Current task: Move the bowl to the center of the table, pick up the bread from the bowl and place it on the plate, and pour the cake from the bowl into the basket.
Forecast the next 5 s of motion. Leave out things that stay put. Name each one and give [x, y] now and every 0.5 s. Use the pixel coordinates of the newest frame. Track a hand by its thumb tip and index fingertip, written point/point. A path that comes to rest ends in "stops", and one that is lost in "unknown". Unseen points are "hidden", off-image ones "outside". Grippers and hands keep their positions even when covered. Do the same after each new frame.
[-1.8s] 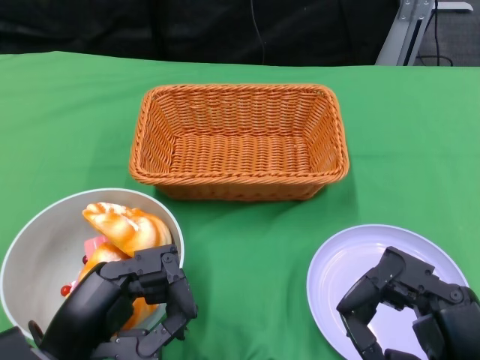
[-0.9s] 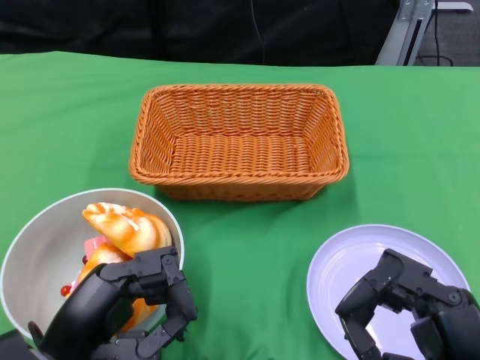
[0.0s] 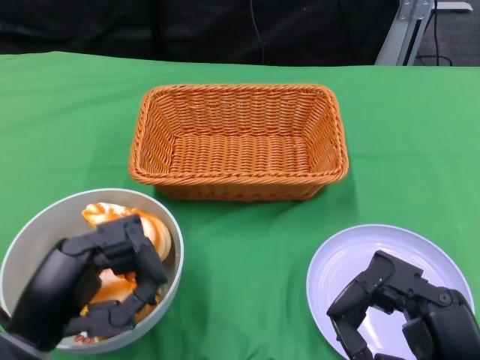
grey bowl: [91, 271] [91, 271] [91, 271] [91, 271] [91, 271] [91, 271] [91, 271] [109, 272] [135, 273] [161, 274] [195, 276]
ring-shaped bread: [128, 232] [128, 232] [128, 232] [128, 232] [128, 232] [128, 232] [128, 232] [144, 232] [163, 232] [184, 232] [215, 234]
croissant-shaped bread: [117, 292] [117, 292] [117, 292] [117, 292] [117, 292] [117, 292] [117, 292] [137, 292] [164, 292] [190, 292] [223, 295]
salmon-pink striped cake: hidden [94, 251] [94, 251] [94, 251] [94, 251] [94, 251] [94, 251] [109, 252] [130, 254] [152, 255] [184, 258]
purple-pink striped cake: hidden [77, 297] [77, 297] [77, 297] [77, 297] [77, 297] [77, 297] [95, 299] [119, 302] [145, 304] [177, 307]
yellow cake with green berry: [81, 318] [81, 318] [81, 318] [81, 318] [81, 318] [81, 318] [81, 318] [102, 319] [132, 320] [161, 321] [197, 322]
left black robot hand: [155, 286]/[164, 281] [89, 235]/[103, 214] outside outside outside [7, 222]/[0, 281] [26, 226]/[6, 299] [42, 232]/[28, 305] [62, 241]/[57, 314] [86, 247]/[86, 320] [117, 254]/[120, 322]
right black robot hand: [335, 319]/[329, 314] [332, 318]/[326, 313] [331, 319]/[324, 315] [329, 319]/[323, 315] [329, 319]/[322, 315] [322, 321]/[314, 317] [321, 322]/[313, 317] [320, 323]/[313, 318] [319, 325]/[312, 320] [317, 327]/[309, 322] [315, 328]/[306, 323]

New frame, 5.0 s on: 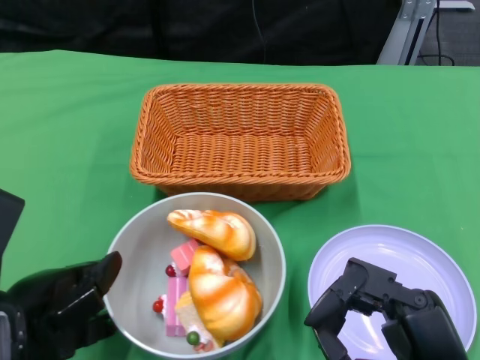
grey bowl: [195, 276] [220, 278] [241, 280] [254, 281] stops
ring-shaped bread: [215, 234] [236, 236] [254, 237] [267, 238] stops
croissant-shaped bread: [223, 295] [249, 297] [269, 299] [283, 300] stops
salmon-pink striped cake: [184, 258] [206, 261] [225, 263] [238, 265] stops
purple-pink striped cake: [177, 307] [201, 310] [220, 312] [233, 313] stops
yellow cake with green berry: [197, 322] [224, 325] [245, 326] [259, 328] [257, 328] [257, 328] [257, 328] [257, 328] [257, 328] [257, 328] hidden
left black robot hand: [117, 254]/[120, 322] [139, 258]/[146, 325] [157, 261]/[167, 326] [169, 263]/[180, 326] [141, 248]/[146, 305] [138, 241]/[139, 240] [133, 241]/[136, 214] [133, 247]/[142, 233] [140, 245]/[147, 233] [142, 247]/[149, 237] [143, 250]/[150, 241]
right black robot hand: [315, 328]/[306, 323] [313, 330]/[304, 325] [311, 332]/[302, 327] [310, 334]/[300, 328] [310, 334]/[301, 328] [311, 337]/[302, 332] [309, 335]/[298, 327] [296, 323]/[282, 292] [282, 298]/[270, 237] [276, 268]/[273, 201] [267, 256]/[269, 196]

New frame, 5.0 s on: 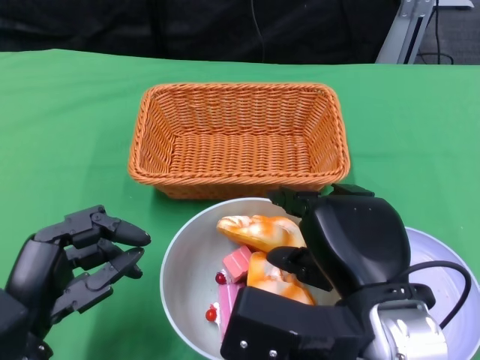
ring-shaped bread: [264, 238] [264, 238] [265, 235] [265, 233] [262, 236] [258, 238] [253, 244] [253, 245] [255, 242] [262, 231] [267, 213]
croissant-shaped bread: [281, 300] [281, 300] [281, 295] [284, 295] [282, 297] [279, 299] [270, 306] [270, 307] [272, 306] [277, 301] [279, 299]
salmon-pink striped cake: [235, 265] [235, 265] [236, 262] [238, 261] [236, 264] [234, 267] [230, 275] [230, 275] [231, 274] [234, 266] [235, 263]
yellow cake with green berry: hidden hidden hidden [260, 323] hidden hidden hidden [257, 335] [257, 334] hidden [256, 328]
left black robot hand: [143, 250]/[150, 241] [147, 252]/[154, 242] [155, 258]/[162, 249] [156, 258]/[164, 250] [157, 258]/[164, 250] [157, 258]/[165, 250] [158, 259]/[166, 251] [159, 259]/[167, 252] stops
right black robot hand: [266, 256]/[269, 196] [258, 268]/[258, 205] [257, 260]/[258, 201] [259, 252]/[261, 199] [255, 254]/[255, 207] [251, 256]/[249, 214] [240, 270]/[236, 234] [239, 269]/[235, 234] [242, 265]/[239, 235] [249, 257]/[249, 225] [258, 237]/[258, 205]

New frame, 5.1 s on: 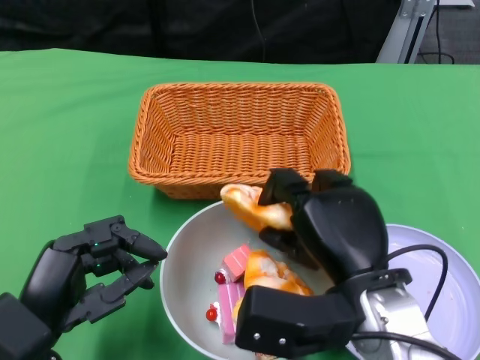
ring-shaped bread: [268, 210] [281, 212] [325, 243] [370, 246] [415, 249] [448, 252] [436, 257] [420, 265] [408, 269] [388, 266] [376, 258]
lavender plate: [399, 298] [399, 298] [399, 298] [402, 298] [404, 298] [409, 298] [419, 297] [414, 299] [405, 301] [401, 299] [399, 299]
left black robot hand: [157, 262]/[167, 255] [157, 261]/[166, 254] [154, 257]/[162, 250] [150, 256]/[158, 249] [146, 254]/[154, 247] [144, 253]/[152, 247] [149, 257]/[157, 250] stops
right black robot hand: [259, 234]/[259, 202] [281, 229]/[269, 194] [329, 265]/[313, 223] [368, 269]/[358, 233] [408, 273]/[403, 242] [437, 279]/[436, 251] [423, 288]/[418, 258] [410, 303]/[400, 268] [398, 323]/[390, 273] [378, 339]/[374, 267] [366, 341]/[365, 258]

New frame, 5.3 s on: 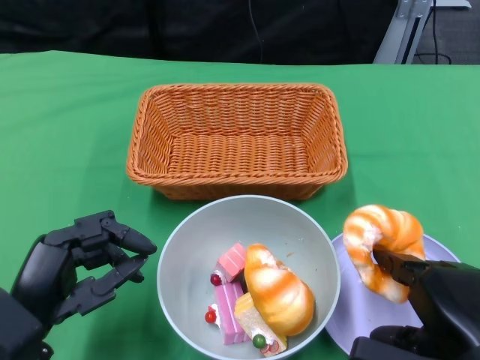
ring-shaped bread: [384, 251] [391, 268] [371, 289] stops
croissant-shaped bread: [279, 291] [279, 291] [279, 291] [279, 291] [279, 291] [279, 290] [279, 288] [276, 287] [270, 286] [265, 282] [265, 272]
left black robot hand: [148, 256]/[156, 250] [148, 256]/[157, 250] [148, 256]/[157, 250] [148, 256]/[156, 250] [148, 256]/[155, 249] [151, 256]/[159, 250] [154, 257]/[163, 252] [156, 258]/[166, 252] stops
right black robot hand: [371, 334]/[373, 251] [381, 341]/[379, 270] [391, 342]/[391, 268] [391, 341]/[393, 275] [319, 335]/[316, 247] [294, 323]/[293, 243] [269, 312]/[270, 239] [253, 305]/[257, 238] [244, 302]/[249, 238] [238, 298]/[244, 237] [242, 289]/[244, 228]

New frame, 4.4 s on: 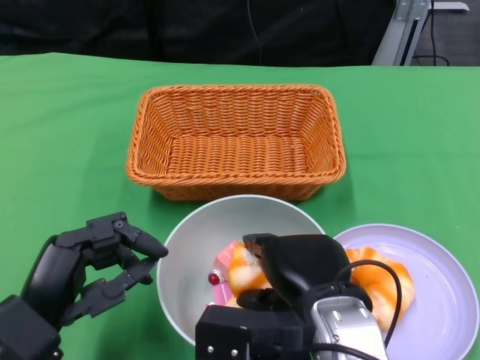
croissant-shaped bread: [265, 284] [265, 274] [264, 264] [261, 258] [298, 253] [363, 249] [427, 245] [478, 244] [449, 300] [426, 322] [419, 319]
salmon-pink striped cake: [228, 262] [230, 256] [231, 251] stops
purple-pink striped cake: [227, 312] [228, 307] [229, 301] stops
yellow cake with green berry: [253, 324] [255, 318] [258, 312] stops
left black robot hand: [157, 259]/[167, 253] [157, 259]/[168, 253] [157, 260]/[168, 254] [157, 260]/[168, 254] [156, 259]/[167, 253] [154, 256]/[164, 250] [151, 254]/[162, 247] [145, 252]/[155, 245] stops
right black robot hand: [237, 300]/[244, 239] [241, 291]/[244, 230] [244, 282]/[244, 221] [242, 275]/[241, 212] [280, 273]/[282, 208] [346, 273]/[356, 206] [413, 272]/[429, 205] [477, 295]/[469, 231] [447, 340]/[436, 279] [431, 358]/[401, 321] [423, 358]/[389, 326]

